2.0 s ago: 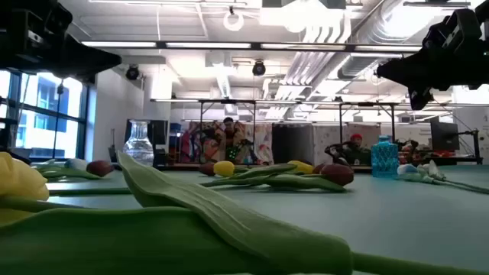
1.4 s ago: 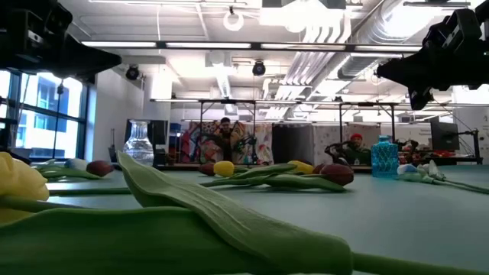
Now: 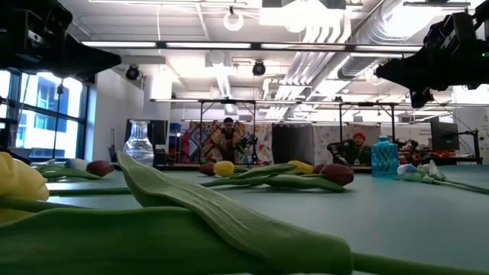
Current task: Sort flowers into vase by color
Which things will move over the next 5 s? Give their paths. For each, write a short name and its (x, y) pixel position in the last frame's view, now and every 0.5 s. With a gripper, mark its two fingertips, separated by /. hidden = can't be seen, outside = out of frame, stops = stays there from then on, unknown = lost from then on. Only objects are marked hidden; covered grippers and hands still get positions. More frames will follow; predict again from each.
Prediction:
robot's left gripper: (121, 61)/(121, 61) (122, 41)/(122, 41) (132, 75)/(132, 69) (146, 94)/(149, 87) (166, 78)/(170, 72) (190, 91)/(194, 86) (199, 108)/(203, 105) (196, 123)/(202, 120) stops
robot's right gripper: (376, 75)/(376, 75) (375, 64)/(375, 65) (376, 87)/(380, 96) (365, 108)/(370, 115) (356, 125)/(360, 133) (318, 118)/(323, 120) (271, 151)/(273, 150) (286, 159)/(287, 158) (298, 173)/(299, 172) (299, 183)/(300, 183) (295, 149)/(295, 149)

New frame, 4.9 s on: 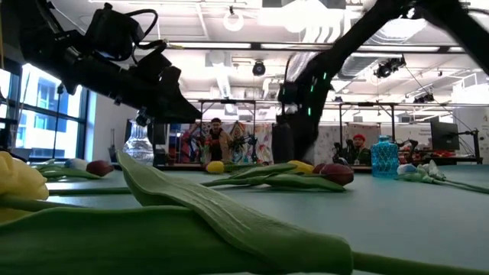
yellow tulip: (249, 165) (244, 148) (258, 168) (258, 168) (258, 168) (263, 167) (259, 140) (234, 91) (232, 64) (236, 47) (241, 44)
robot's left gripper: (196, 121)/(202, 117) (199, 117)/(205, 111) (199, 117)/(205, 112) (199, 117)/(205, 112) (199, 117)/(205, 112) (199, 117)/(205, 112) (199, 117)/(205, 112) (205, 104)/(210, 98) (210, 76)/(214, 70) (226, 69)/(230, 56) (234, 60)/(236, 46)
robot's right gripper: (294, 159)/(294, 159) (283, 107)/(283, 107) (286, 118)/(286, 118) (302, 170)/(304, 169) (306, 183)/(307, 181) (307, 178)/(307, 178) (283, 145)/(283, 145) (252, 96)/(252, 96) (241, 65)/(241, 65) (240, 67)/(240, 67) (239, 72)/(239, 72)

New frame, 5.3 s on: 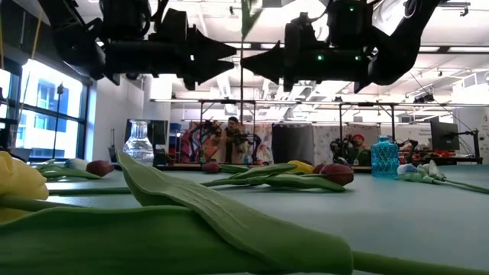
yellow tulip: (244, 43) (243, 46) (243, 47) (241, 51) (223, 51) (169, 48) (149, 56) (144, 82) (140, 101) (138, 106) (138, 107)
robot's left gripper: (235, 66)/(237, 53) (238, 58)/(239, 43) (243, 58)/(246, 47) (244, 57)/(244, 56) (222, 56)/(222, 56) (169, 52)/(169, 52) (151, 62)/(151, 62) (145, 90)/(145, 90) (142, 100)/(151, 97) (141, 88)/(150, 85) (145, 64)/(150, 60)
robot's right gripper: (241, 63)/(241, 63) (241, 69)/(241, 69) (241, 71)/(241, 71) (240, 75)/(240, 75) (243, 98)/(246, 104) (244, 105)/(248, 112) (246, 114)/(251, 119) (247, 113)/(251, 119) (243, 118)/(249, 123) (259, 135)/(264, 137) (276, 159)/(276, 161)

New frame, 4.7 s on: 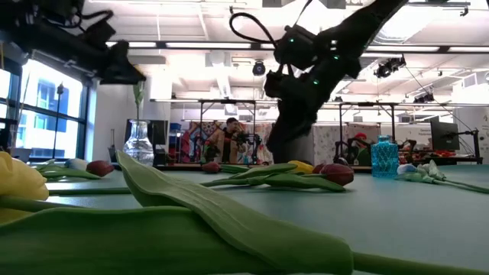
yellow tulip: (238, 175) (238, 175) (241, 176) (243, 176) (219, 153) (208, 116) (207, 113) (206, 111) (208, 106) (206, 91) (197, 73)
robot's left gripper: (140, 81)/(147, 78) (152, 44)/(152, 38) (157, 45)/(151, 37) (170, 82)/(165, 73) (188, 98)/(185, 90) (194, 118)/(190, 112) (190, 121)/(186, 114) (187, 121)/(186, 119) (192, 122)/(192, 122) (213, 90)/(213, 90) (235, 40)/(235, 40)
robot's right gripper: (269, 149)/(270, 152) (266, 158)/(265, 158) (278, 175)/(276, 174) (280, 179)/(280, 179) (266, 136)/(266, 136) (258, 108)/(258, 108) (255, 105)/(255, 105) (251, 103)/(251, 103) (260, 83)/(262, 82) (286, 52)/(292, 59) (307, 59)/(309, 71)

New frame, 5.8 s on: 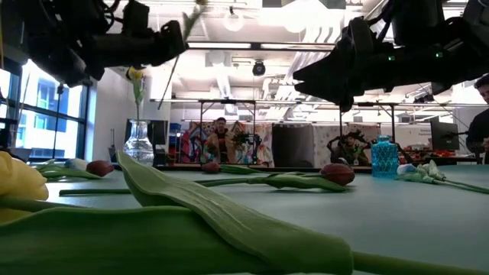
yellow tulip: (182, 44) (171, 56) (160, 67) (162, 85) (166, 101) (165, 99) (165, 99) (165, 99) (158, 102) (150, 104) (147, 105)
robot's left gripper: (189, 47)/(189, 47) (172, 56)/(172, 56) (166, 71)/(166, 71) (168, 84)/(169, 84) (169, 96)/(176, 96) (168, 83)/(176, 83) (167, 70)/(174, 67) (173, 99)/(179, 100) (159, 96)/(166, 97) (163, 59)/(169, 60) (176, 73)/(180, 72)
robot's right gripper: (293, 78)/(294, 88) (294, 85)/(295, 94) (294, 89)/(295, 96) (294, 89)/(295, 97) (294, 90)/(295, 98) (294, 90)/(295, 98) (293, 94)/(295, 102) (292, 91)/(295, 100) (292, 94)/(295, 102) (294, 106)/(297, 114) (302, 132)/(305, 142)

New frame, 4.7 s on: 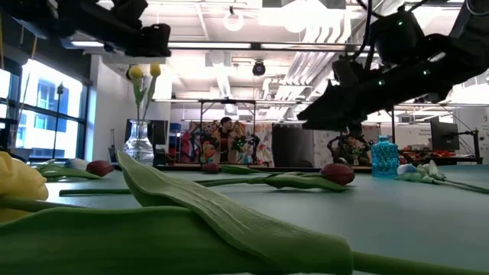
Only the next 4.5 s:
yellow tulip: (195, 231) (195, 231) (195, 231) (195, 231) (195, 231) (195, 231) (218, 203) (241, 175) (289, 81) (273, 53)
robot's left gripper: (166, 54)/(173, 54) (181, 82)/(183, 80) (181, 83)/(181, 80) (183, 101)/(182, 97) (162, 80)/(154, 72) (140, 60)/(129, 48) (145, 76)/(136, 68) (147, 81)/(142, 73) (161, 37)/(159, 29) (191, 51)/(192, 38)
robot's right gripper: (297, 120)/(301, 128) (294, 128)/(296, 137) (283, 79)/(281, 92) (274, 113)/(275, 128) (318, 120)/(311, 151) (435, 202)/(382, 210) outside (296, 175)/(297, 174) (291, 65)/(291, 65) (267, 45)/(267, 45)

